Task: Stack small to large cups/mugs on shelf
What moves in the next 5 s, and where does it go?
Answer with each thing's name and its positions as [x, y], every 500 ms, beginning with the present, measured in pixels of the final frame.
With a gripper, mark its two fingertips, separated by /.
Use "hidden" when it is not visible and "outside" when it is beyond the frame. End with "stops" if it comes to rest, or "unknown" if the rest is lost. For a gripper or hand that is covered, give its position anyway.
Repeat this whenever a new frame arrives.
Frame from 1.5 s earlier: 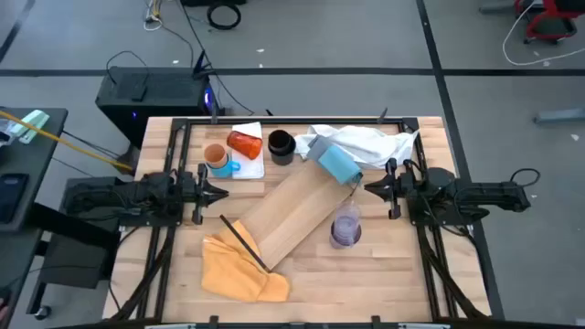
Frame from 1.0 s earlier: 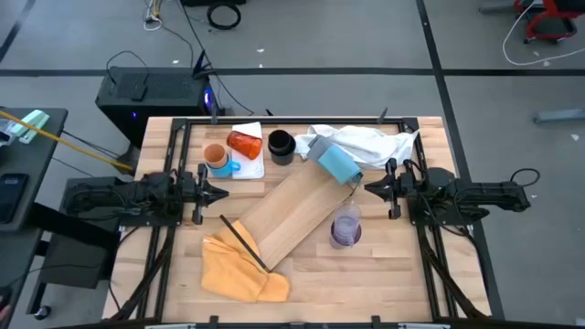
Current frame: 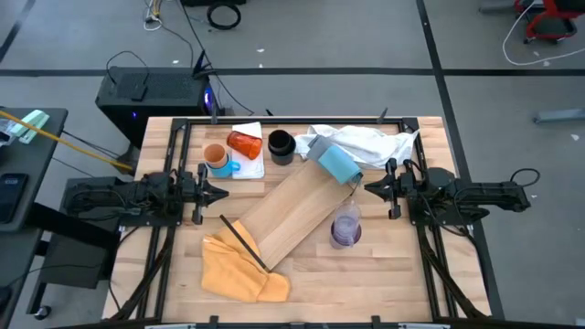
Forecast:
robot's right gripper: [364, 187]/[364, 185] [364, 187]/[364, 185] [364, 187]/[364, 185] [364, 187]/[364, 185] [364, 187]/[364, 185] [364, 187]/[364, 185] [364, 187]/[364, 185] [365, 186]/[365, 184] [394, 164]/[394, 162] [394, 127]/[394, 124] [338, 129]/[338, 127]

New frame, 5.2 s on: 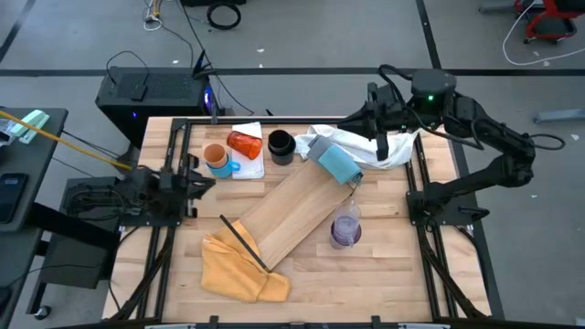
robot's left gripper: [213, 180]/[213, 183] [188, 161]/[188, 162] [184, 152]/[184, 152] [183, 143]/[183, 145] [188, 144]/[187, 146] [196, 147]/[196, 148] [197, 148]/[197, 149] [198, 148]/[198, 150] [199, 149]/[199, 151] [201, 154]/[201, 156] [203, 156]/[202, 158]
robot's right gripper: [337, 125]/[337, 122] [336, 115]/[336, 112] [340, 112]/[340, 110] [341, 109]/[341, 106] [338, 117]/[337, 115] [330, 155]/[329, 153] [317, 163]/[316, 161] [326, 179]/[325, 178] [339, 201]/[338, 198] [349, 210]/[348, 202] [348, 207]/[348, 199]

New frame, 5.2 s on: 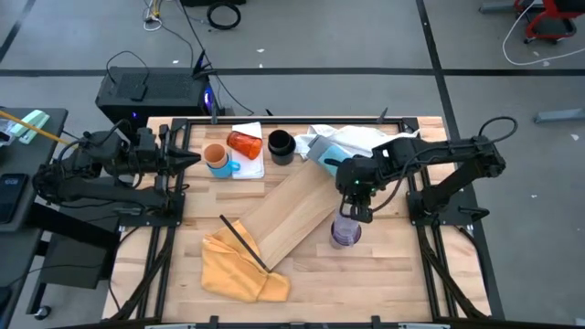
clear plastic cup: [346, 222] [346, 222] [346, 222] [346, 222] [346, 222] [346, 222] [346, 223] [346, 226] [347, 227] [350, 225] [357, 233]
robot's right gripper: [345, 202]/[345, 195] [345, 208]/[344, 201] [346, 208]/[345, 200] [345, 207]/[345, 200] [345, 209]/[344, 202] [344, 212]/[343, 206] [343, 216]/[343, 212] [344, 214]/[343, 214] [346, 212]/[346, 212] [347, 200]/[347, 200] [358, 217]/[358, 217]

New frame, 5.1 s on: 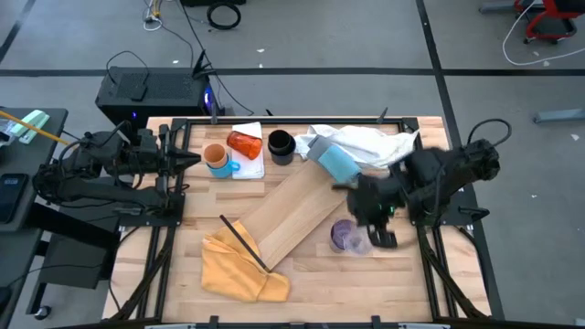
clear plastic cup: [360, 238] [365, 268] [371, 284] [375, 274] stops
robot's right gripper: [358, 228]/[358, 228] [368, 270]/[368, 270] [373, 278]/[373, 278] [378, 257]/[378, 257] [376, 260]/[376, 260] [373, 265]/[376, 261] [371, 258]/[374, 252] [371, 241]/[369, 233] [365, 244]/[362, 235] [355, 247]/[350, 236] [353, 249]/[348, 239]

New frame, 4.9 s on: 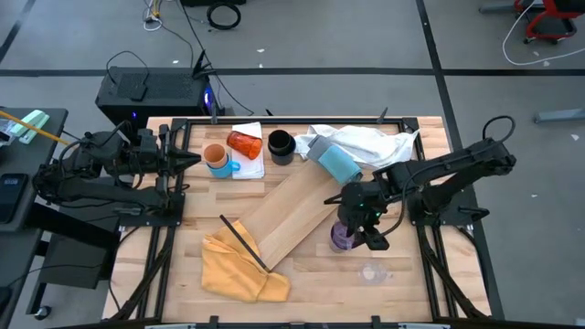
clear plastic cup: [346, 233] [346, 233] [346, 232] [344, 228] [343, 224] [343, 221] [348, 224] [361, 244] [373, 262] stops
robot's right gripper: [353, 249]/[347, 238] [357, 245]/[354, 239] [353, 239]/[353, 239] [350, 233]/[350, 232] [350, 229]/[350, 229] [348, 220]/[348, 220] [356, 225]/[356, 225] [374, 250]/[374, 250] [383, 270]/[383, 270] stops

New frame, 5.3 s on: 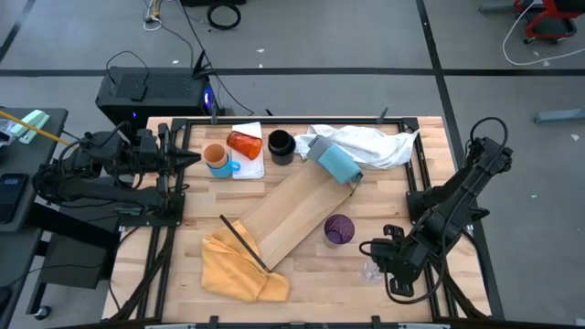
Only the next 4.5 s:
robot's right gripper: [381, 271]/[381, 271] [379, 273]/[379, 273] [378, 276]/[378, 274] [378, 278]/[378, 272] [368, 263]/[368, 257] [349, 245]/[347, 239] [350, 243]/[344, 231] [349, 247]/[342, 236] [348, 248]/[342, 238] [344, 243]/[343, 242]

